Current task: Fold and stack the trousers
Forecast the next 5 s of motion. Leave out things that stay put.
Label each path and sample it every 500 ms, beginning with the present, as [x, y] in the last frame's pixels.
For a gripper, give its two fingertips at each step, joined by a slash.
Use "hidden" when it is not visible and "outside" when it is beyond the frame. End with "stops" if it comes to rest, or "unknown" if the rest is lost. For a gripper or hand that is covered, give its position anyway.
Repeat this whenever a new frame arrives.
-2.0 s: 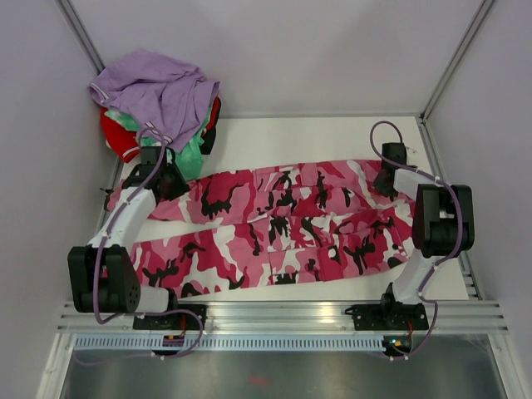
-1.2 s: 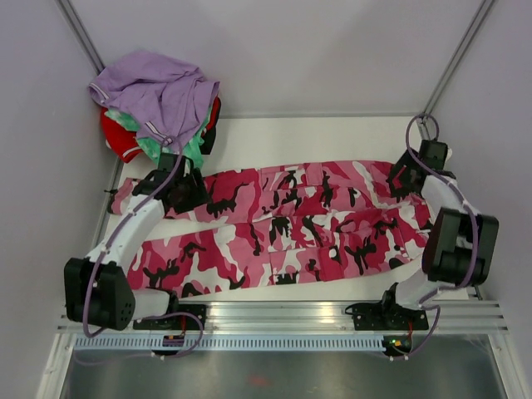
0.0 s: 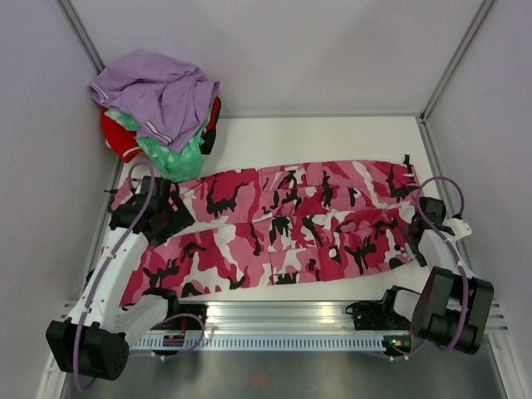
pink camouflage trousers: [269, 226] [269, 226] [269, 226] [269, 225] [269, 224] [269, 224] [268, 219] [265, 204] [263, 196] [261, 193] [261, 190]
robot's left gripper: [166, 239]/[189, 223] [144, 259]/[157, 235] [131, 290]/[127, 266] [121, 306]/[111, 285] [114, 307]/[104, 284] [117, 310]/[109, 292] [108, 296]/[108, 296] [85, 229]/[85, 229] [90, 197]/[90, 197] [104, 192]/[104, 192] [111, 173]/[111, 173]
robot's right gripper: [411, 238]/[423, 259] [420, 245]/[420, 245] [414, 238]/[414, 238] [410, 229]/[410, 229] [410, 225]/[410, 225] [411, 228]/[411, 228] [413, 228]/[413, 228] [428, 181]/[428, 181] [408, 151]/[408, 151] [397, 154]/[397, 154] [393, 153]/[393, 153]

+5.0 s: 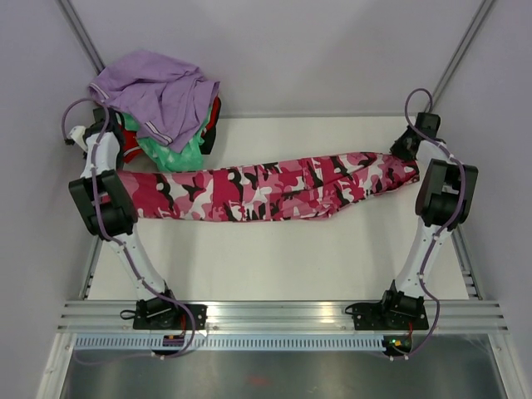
pink camouflage trousers: [261, 190] [260, 190] [260, 191] [262, 192] [266, 199] [269, 213] [270, 215] [271, 216] [273, 221] stops
robot's left gripper: [110, 172]/[110, 172] [104, 185]/[117, 166] [133, 168]/[133, 168] [153, 203]/[153, 203] [151, 210]/[151, 210] [147, 234]/[147, 234] [141, 182]/[141, 182] [163, 220]/[163, 220] [155, 236]/[155, 236] [158, 200]/[158, 200] [183, 214]/[183, 214]
robot's right gripper: [393, 152]/[393, 152] [387, 137]/[407, 149] [394, 163]/[395, 164] [390, 174]/[390, 174] [395, 192]/[395, 192] [408, 221]/[408, 221] [393, 176]/[393, 176] [384, 205]/[384, 205] [395, 222]/[395, 222] [390, 194]/[390, 194] [381, 203]/[381, 203]

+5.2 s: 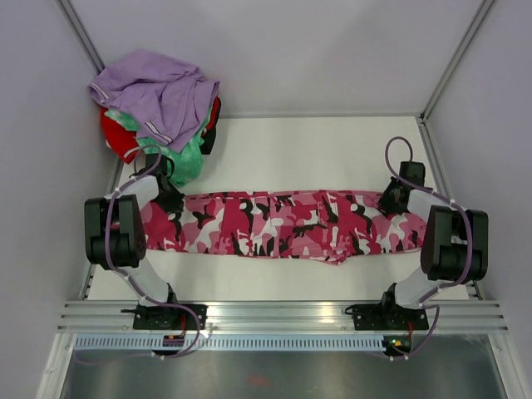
pink camouflage trousers: [274, 224] [274, 224] [274, 224] [274, 224] [274, 224] [275, 224] [284, 222] [306, 224] [316, 224] stops
robot's left gripper: [181, 210]/[181, 210] [150, 197]/[172, 180] [106, 218]/[127, 200] [110, 226]/[131, 213] [115, 221]/[127, 214] [131, 214]/[131, 214] [179, 180]/[179, 180] [273, 202]/[273, 202] [305, 201]/[305, 201] [290, 207]/[318, 205] [209, 222]/[232, 211]
robot's right gripper: [380, 206]/[380, 206] [369, 177]/[387, 187] [337, 176]/[358, 183] [342, 184]/[365, 192] [346, 187]/[369, 195] [351, 187]/[375, 196] [350, 188]/[373, 197] [360, 192]/[384, 204] [372, 191]/[396, 204] [370, 193]/[395, 205] [344, 190]/[369, 197]

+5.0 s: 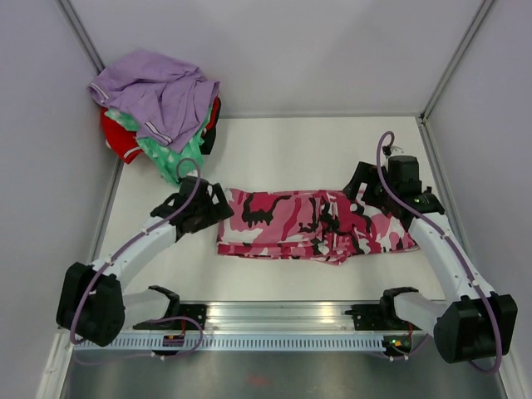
pink camouflage trousers: [316, 224] [316, 224] [286, 217] [287, 216] [306, 216] [318, 216] [325, 217] stops
robot's left gripper: [209, 222]/[232, 212] [229, 227]/[230, 227] [184, 191]/[184, 191] [231, 175]/[231, 175] [330, 196]/[330, 196] [354, 212]/[354, 212] [370, 215]/[374, 215] [310, 204]/[339, 204] [280, 210]/[294, 208] [277, 221]/[291, 219] [271, 214]/[292, 213]
robot's right gripper: [344, 190]/[369, 197] [351, 200]/[377, 207] [346, 203]/[371, 210] [373, 194]/[397, 209] [417, 175]/[437, 196] [408, 170]/[426, 191] [405, 170]/[424, 190] [394, 175]/[413, 191] [366, 237]/[367, 237] [368, 214]/[381, 222] [372, 208]/[392, 219]

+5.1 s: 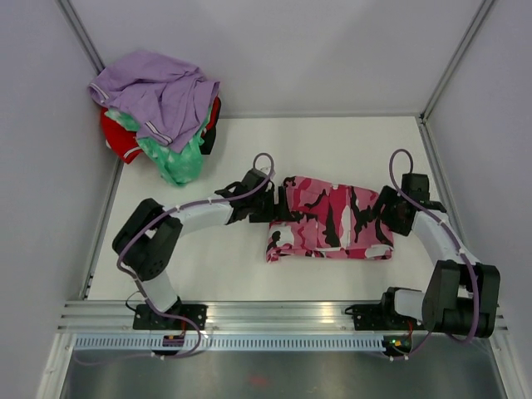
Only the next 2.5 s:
pink camouflage trousers: [328, 219] [332, 212] [359, 166] [379, 150] stops
robot's left gripper: [271, 219]/[292, 218] [291, 218]/[291, 218] [335, 171]/[335, 171] [335, 157]/[346, 152] [277, 128]/[299, 126] unknown
robot's right gripper: [370, 216]/[390, 227] [369, 221]/[374, 225] [385, 173]/[388, 175] [413, 141]/[426, 149] [376, 107]/[400, 112] unknown

